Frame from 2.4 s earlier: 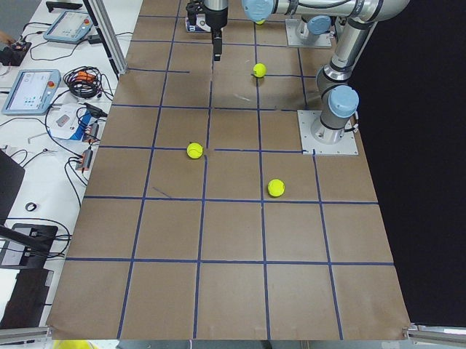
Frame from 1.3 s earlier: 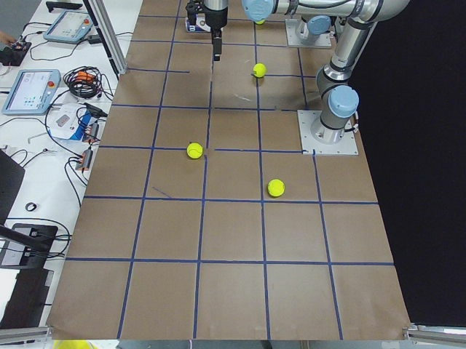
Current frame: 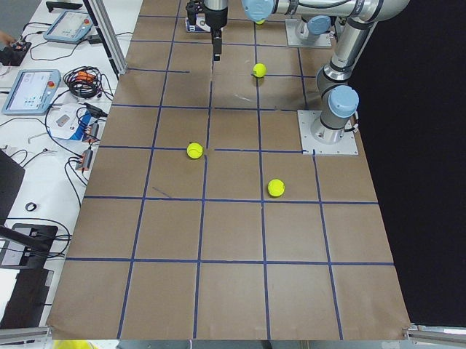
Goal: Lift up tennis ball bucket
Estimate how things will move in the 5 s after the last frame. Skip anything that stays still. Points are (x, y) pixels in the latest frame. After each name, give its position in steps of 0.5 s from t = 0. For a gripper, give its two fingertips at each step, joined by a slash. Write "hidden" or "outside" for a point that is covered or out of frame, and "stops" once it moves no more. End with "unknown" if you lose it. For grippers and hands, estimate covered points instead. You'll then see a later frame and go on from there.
clear tennis ball can: (202, 25) (202, 25) (202, 25) (202, 25) (202, 25) (202, 25) (202, 25) (201, 25) (201, 25) (198, 29) (194, 35)
robot's right gripper: outside outside (203, 2)/outside (200, 14)/(200, 4) (199, 20)/(200, 10) (199, 24)/(200, 15) (199, 29)/(201, 20) (201, 31)/(202, 23) (201, 30)/(202, 23) (197, 29)/(197, 23) (193, 41)/(192, 33)

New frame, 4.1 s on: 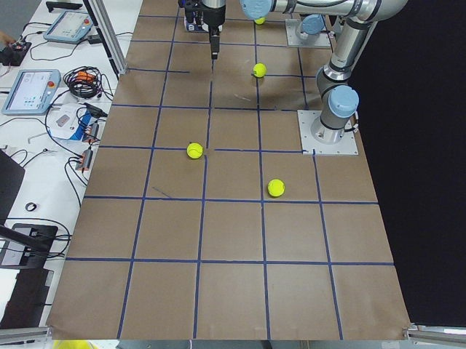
clear tennis ball can: (201, 25) (197, 30) (193, 36) (188, 42) (185, 53) (182, 63) (184, 65) stops
robot's left gripper: (214, 59)/(213, 44) (214, 60)/(212, 45) (214, 60)/(212, 45) (214, 60)/(212, 45) (214, 60)/(212, 45) (214, 61)/(212, 46) (213, 61)/(211, 46) (213, 61)/(211, 46) (214, 62)/(212, 47) (213, 65)/(211, 50) (192, 73)/(190, 55)
robot's right gripper: (201, 29)/(202, 23) (196, 32)/(196, 24) (193, 43)/(191, 35) (191, 50)/(183, 43) (190, 61)/(179, 56) (190, 67)/(178, 64) (191, 69)/(179, 65) (193, 69)/(178, 65) (188, 62)/(172, 56) (183, 35)/(170, 25) (197, 3)/outside

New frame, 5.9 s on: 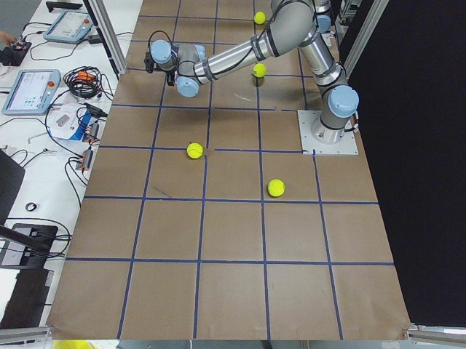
clear tennis ball can: hidden hidden (184, 66) (183, 57) (181, 54) (178, 63) (174, 72) (173, 75) (173, 77) (183, 72) (186, 70)
robot's left gripper: (173, 81)/(173, 62) (181, 79)/(180, 62) (183, 71)/(183, 66) (180, 50)/(180, 49) (179, 45)/(179, 45) (177, 58)/(177, 57) (175, 60)/(175, 60) (176, 63)/(176, 63) (174, 64)/(177, 59) (174, 51)/(180, 40) (181, 43)/(186, 32)

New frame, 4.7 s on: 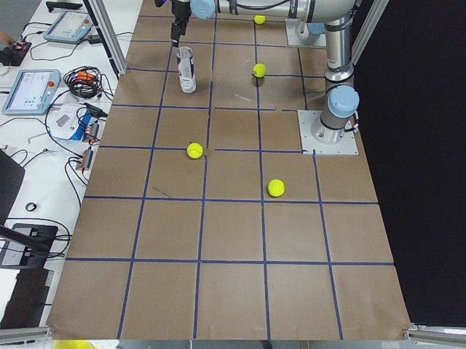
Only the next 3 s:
robot's left gripper: (176, 47)/(183, 36) (184, 45)/(189, 33) (195, 53)/(197, 39) (200, 54)/(202, 40) stops

